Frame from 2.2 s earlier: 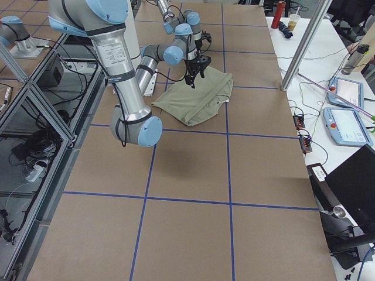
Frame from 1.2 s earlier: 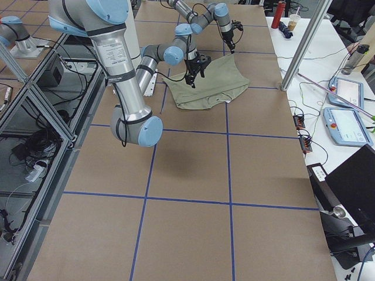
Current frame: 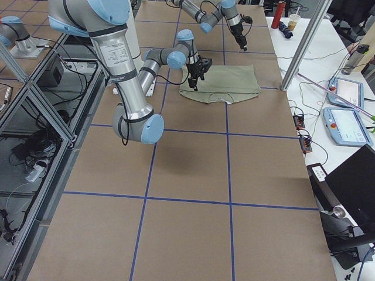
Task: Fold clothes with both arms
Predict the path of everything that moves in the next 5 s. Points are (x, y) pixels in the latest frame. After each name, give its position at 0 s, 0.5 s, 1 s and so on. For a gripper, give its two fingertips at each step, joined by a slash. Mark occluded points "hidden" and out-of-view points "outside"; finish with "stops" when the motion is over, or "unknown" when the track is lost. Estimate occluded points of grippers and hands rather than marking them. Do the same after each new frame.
robot's left gripper: (243, 50)/(246, 52) (234, 46)/(236, 47) (233, 48)/(235, 49) (232, 49)/(234, 50) (231, 49)/(234, 51) (231, 49)/(234, 51) (231, 49)/(234, 50) (230, 49)/(232, 50) stops
robot's right gripper: (203, 81)/(197, 91) (193, 81)/(193, 90) (191, 79)/(192, 88) (189, 82)/(192, 90) (186, 84)/(189, 91) (185, 87)/(188, 93) (185, 98)/(190, 104) (183, 98)/(188, 105) (200, 90)/(205, 96) (213, 88)/(217, 95) (221, 100)/(226, 107)

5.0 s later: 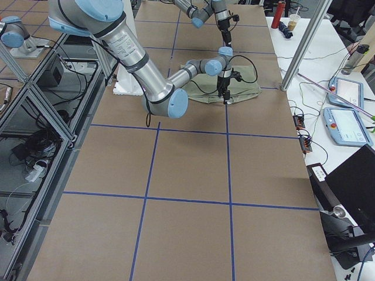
robot's left gripper: (228, 48)/(230, 49) (228, 48)/(230, 48) (225, 48)/(227, 49) (224, 48)/(226, 48) (225, 47)/(226, 48) (225, 47)/(227, 48) (225, 47)/(227, 48) (222, 50)/(225, 51) (201, 63)/(203, 63) (187, 64)/(190, 65) (182, 65)/(185, 67)
robot's right gripper: (220, 98)/(225, 105) (227, 103)/(233, 111) (220, 90)/(221, 99) (201, 83)/(194, 92) (193, 86)/(186, 94) (191, 91)/(184, 98) (188, 95)/(187, 97) (186, 92)/(185, 93) (184, 93)/(183, 93) stops

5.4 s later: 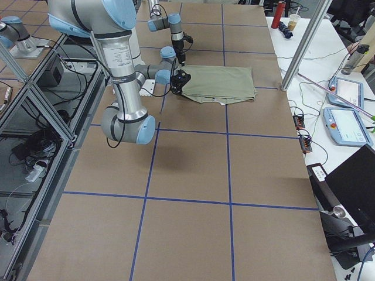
robot's left gripper: (181, 65)/(183, 67) (181, 66)/(182, 67) (180, 64)/(181, 64) (175, 52)/(175, 52) (198, 48)/(198, 48) (216, 51)/(216, 51) (229, 57)/(229, 58) (244, 56)/(246, 57) (241, 51)/(243, 52) (237, 35)/(236, 37) (235, 14)/(233, 17)
robot's right gripper: (181, 93)/(181, 93) (181, 92)/(181, 93) (181, 91)/(181, 91) (179, 81)/(179, 82) (206, 77)/(206, 77) (229, 81)/(229, 82) (237, 88)/(237, 89) (255, 89)/(249, 97) (255, 97)/(250, 108) (252, 128)/(250, 141) (245, 158)/(247, 175)

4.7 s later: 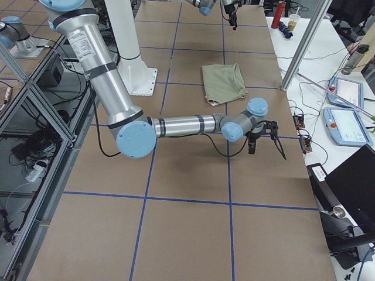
robot's left gripper: (236, 28)/(235, 31) (233, 6)/(231, 9) outside/(219, 2) outside stops
robot's right gripper: (251, 139)/(251, 154) (239, 165)/(241, 183) (224, 173)/(226, 191) (218, 175)/(220, 194) (218, 170)/(218, 188) (215, 168)/(215, 187) (214, 165)/(214, 183) (214, 166)/(213, 184) stops

